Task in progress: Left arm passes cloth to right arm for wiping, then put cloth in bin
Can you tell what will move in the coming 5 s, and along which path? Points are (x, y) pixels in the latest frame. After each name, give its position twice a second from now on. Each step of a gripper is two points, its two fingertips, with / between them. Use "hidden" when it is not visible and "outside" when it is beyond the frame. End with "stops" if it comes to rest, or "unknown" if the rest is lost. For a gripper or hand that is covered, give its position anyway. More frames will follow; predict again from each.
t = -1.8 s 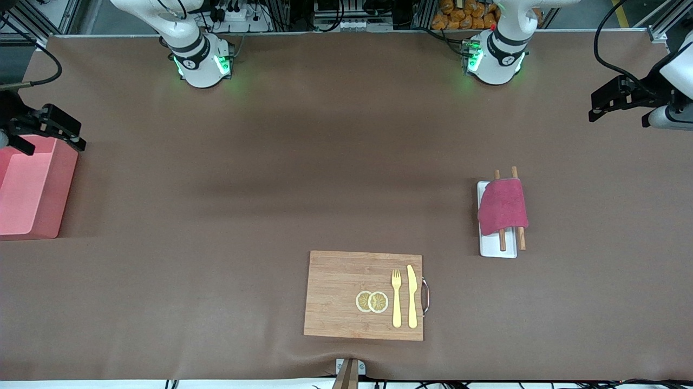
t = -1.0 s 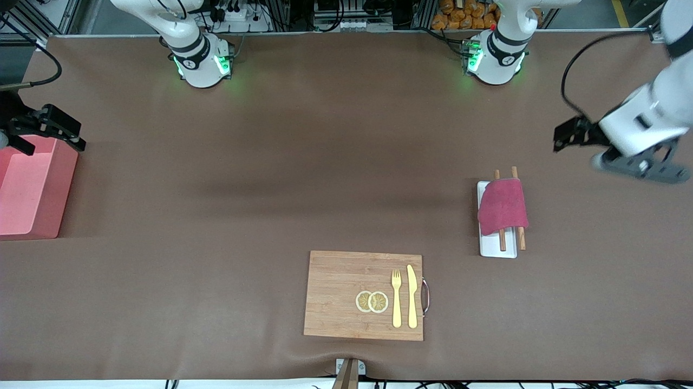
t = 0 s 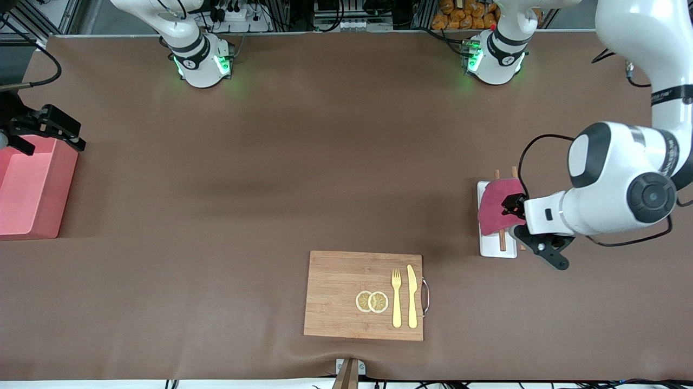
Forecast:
magenta cloth: (502, 206) (502, 206) (502, 206) (502, 205) (502, 205) (502, 203) (493, 216) (439, 208) (361, 190) (290, 173) (252, 163)
robot's left gripper: (505, 213)/(534, 235) (493, 221)/(513, 247) (489, 211)/(507, 237) (491, 209)/(508, 234) (496, 204)/(511, 224) (502, 211)/(505, 215) (495, 215)/(496, 216) (443, 201)/(444, 202) (357, 182)/(358, 183) (284, 159)/(286, 160) (247, 153)/(248, 153)
robot's right gripper: (35, 152)/(82, 147) (36, 152)/(82, 147) (33, 151)/(80, 148) (32, 151)/(79, 148) (32, 151)/(79, 148) (32, 152)/(79, 148) (29, 156)/(75, 153) (35, 168)/(78, 166) (51, 148)/(86, 154) (156, 137)/(176, 166) (207, 146)/(222, 180)

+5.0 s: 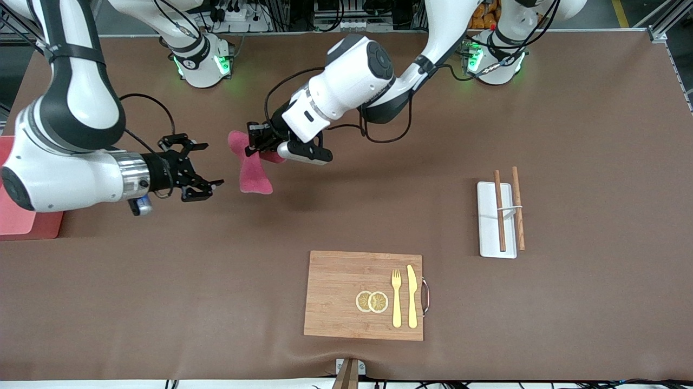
magenta cloth: (252, 163) (262, 170) (264, 174) (264, 176) (263, 179) (272, 188) (246, 201) (178, 203) (109, 198) (100, 198) (146, 203)
robot's left gripper: (247, 153)/(248, 153) (240, 159)/(242, 159) (241, 160)/(242, 160) (242, 165)/(247, 166) (249, 182)/(278, 189) (335, 249)/(366, 247) (416, 257)/(449, 255) (474, 204)/(513, 203) (534, 170)/(576, 168) (568, 130)/(614, 133) (565, 128)/(611, 132)
robot's right gripper: (207, 146)/(222, 180) (237, 146)/(251, 179) (252, 155)/(259, 174) (253, 165)/(253, 167) (251, 168)/(252, 170) (269, 183)/(270, 184) (245, 200)/(246, 201) (157, 209)/(158, 209) (89, 202)/(91, 202) (80, 201)/(82, 201) (134, 207)/(136, 207)

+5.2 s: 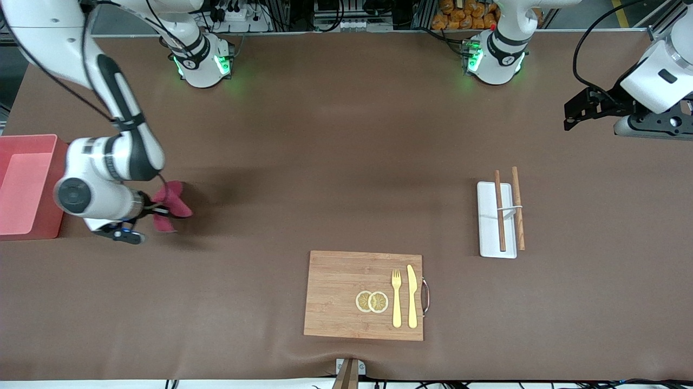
magenta cloth: (170, 205) (240, 200) (202, 204) (86, 192) (19, 182) (13, 186) (15, 200) stops
robot's right gripper: (158, 208)/(159, 209) (244, 197)/(245, 198) (193, 205)/(195, 206) (75, 200)/(77, 200) outside outside outside/(11, 190) outside/(1, 185) (15, 193)/(50, 186) (79, 182)/(119, 180) (51, 161)/(91, 166)

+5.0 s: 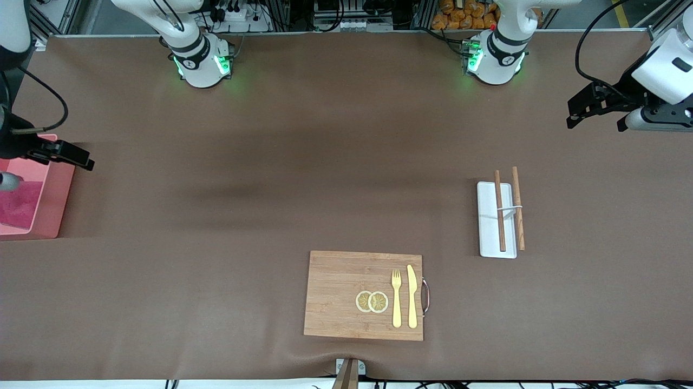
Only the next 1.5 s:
robot's left gripper: (570, 125)/(616, 127) (569, 125)/(615, 127) (571, 125)/(617, 127) (587, 126)/(635, 126)

